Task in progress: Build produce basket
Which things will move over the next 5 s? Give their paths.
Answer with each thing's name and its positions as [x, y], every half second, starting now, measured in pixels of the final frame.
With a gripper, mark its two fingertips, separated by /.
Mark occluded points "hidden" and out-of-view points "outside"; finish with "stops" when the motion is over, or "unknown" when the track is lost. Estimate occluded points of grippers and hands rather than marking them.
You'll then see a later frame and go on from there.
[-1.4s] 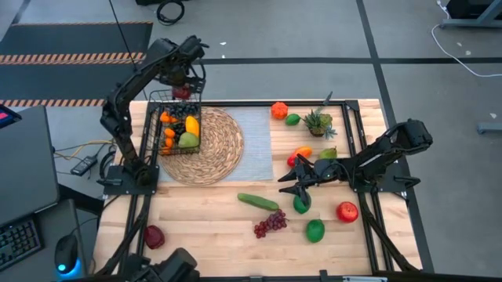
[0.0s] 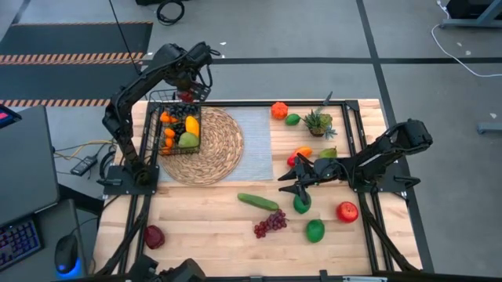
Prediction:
dark red cabbage: [187, 94] [183, 103] [179, 112] [181, 114] [186, 111] [186, 110] [182, 111] [180, 113] [180, 117] stops
robot's left gripper: [180, 86]/[194, 94] [170, 91]/[184, 100] [167, 108]/[180, 117] [175, 111]/[188, 120] [180, 103]/[192, 112] [187, 104]/[199, 115] [183, 101]/[195, 111] [179, 105]/[191, 115] [181, 97]/[196, 112] [180, 96]/[195, 110] [180, 102]/[197, 113]
robot's right gripper: [279, 189]/[278, 180] [279, 190]/[278, 181] [278, 186]/[278, 177] [278, 185]/[278, 176] stops

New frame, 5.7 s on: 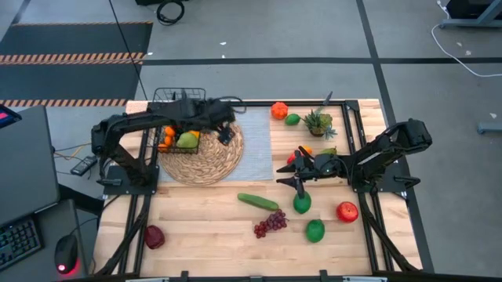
green cucumber: [258, 202] [258, 202] [258, 202] [258, 202] [258, 202] [258, 202] [258, 202] [258, 203] [257, 201] [257, 199] [254, 177]
robot's left gripper: [211, 120]/[226, 131] [244, 147]/[256, 162] [258, 170]/[267, 187] [260, 176]/[266, 193] [233, 155]/[236, 168] [234, 157]/[236, 174] [235, 169]/[234, 188] [235, 177]/[232, 196] [234, 182]/[231, 201] stops
robot's right gripper: [276, 181]/[276, 172] [277, 183]/[277, 174] [279, 188]/[278, 180] [280, 192]/[280, 183] [270, 192]/[270, 182] [266, 189]/[267, 179] [261, 201]/[263, 191] [257, 207]/[259, 198] [261, 205]/[263, 196] [261, 201]/[262, 194] [257, 188]/[259, 182]

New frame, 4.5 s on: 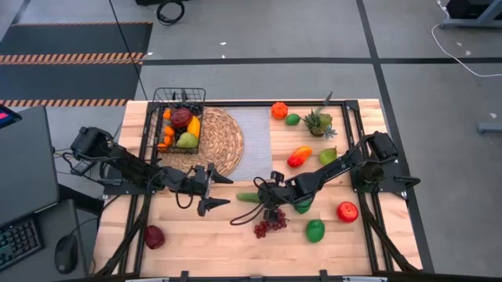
green cucumber: [257, 199] [254, 177] [245, 156] [225, 135] [202, 121] [190, 120] [187, 123] [185, 126] stops
robot's right gripper: [261, 201]/[262, 194] [257, 188]/[259, 182] [249, 155]/[251, 149] [235, 132]/[237, 127] [204, 122]/[206, 117] [191, 119]/[192, 113] [188, 116]/[190, 109] [188, 119]/[192, 108] [211, 122]/[214, 110] [243, 139]/[245, 127] [261, 173]/[262, 159]

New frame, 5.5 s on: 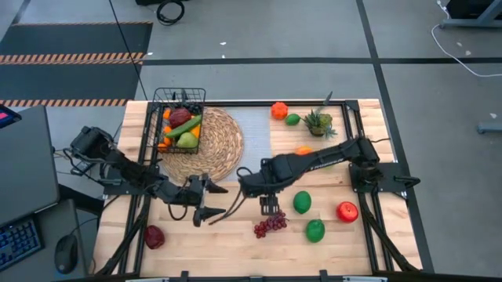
red grape bunch: [271, 224] [271, 224] [271, 224] [270, 224] [267, 223] [265, 220] [266, 218] [267, 220] [262, 217] [259, 213] [257, 207]
robot's left gripper: [228, 192]/[226, 210] [225, 194]/[223, 213] [225, 193]/[224, 211] [225, 193]/[224, 211] [225, 192]/[224, 210] [223, 190]/[225, 207] [223, 184]/[227, 199] stops
robot's right gripper: [266, 200]/[266, 185] [269, 212]/[269, 199] [284, 224]/[283, 211] [287, 226]/[287, 212] [278, 224]/[279, 211] [270, 208]/[269, 202] [268, 203]/[268, 203] [271, 217]/[269, 204] [270, 223]/[267, 206] [265, 211]/[264, 204] [264, 207]/[264, 207]

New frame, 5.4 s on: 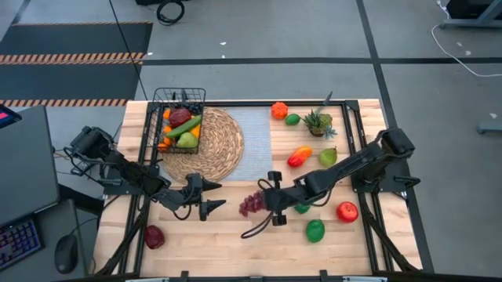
red grape bunch: [255, 203] [251, 189] [247, 178] [246, 179] [245, 182] [244, 182] [242, 181] [241, 180] [241, 181] [242, 181] [223, 152]
robot's left gripper: [222, 186]/[226, 201] [224, 173]/[226, 189] [235, 169]/[239, 187] [234, 173]/[239, 190] [233, 174]/[238, 191] [234, 177]/[237, 195] [234, 174]/[239, 191] [234, 173]/[239, 188] [236, 181]/[237, 182] [236, 181]/[237, 183] [232, 164]/[232, 165]
robot's right gripper: [261, 200]/[261, 200] [259, 185]/[259, 185] [254, 177]/[254, 176] [253, 177]/[253, 177] [252, 181]/[252, 181] [252, 182]/[252, 181] [248, 186]/[248, 185] [247, 180]/[247, 179] [247, 180]/[247, 178] [255, 161]/[257, 153] [278, 164]/[282, 153]

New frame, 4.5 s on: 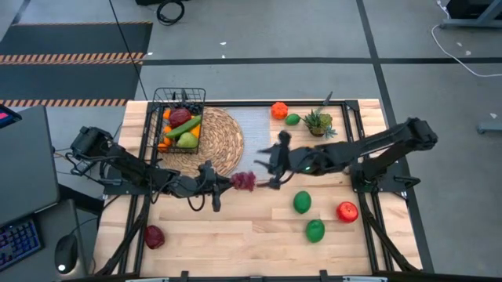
red grape bunch: [242, 181] [223, 152] [204, 126] [185, 116] [185, 123] [185, 128] stops
robot's left gripper: [236, 181]/[237, 183] [232, 164]/[232, 165] [191, 124]/[193, 125] [175, 115]/[181, 117] [167, 111]/[187, 116] [211, 144]/[222, 153] [227, 159]/[237, 169] [230, 164]/[239, 175] stops
robot's right gripper: [255, 161]/[257, 153] [278, 164]/[282, 153] [275, 172]/[279, 162] [276, 178]/[279, 167] [276, 179]/[279, 168] [281, 169]/[286, 159] [290, 162]/[296, 150] [300, 162]/[302, 145] [296, 167]/[295, 149] [301, 164]/[301, 147] [297, 163]/[300, 150]

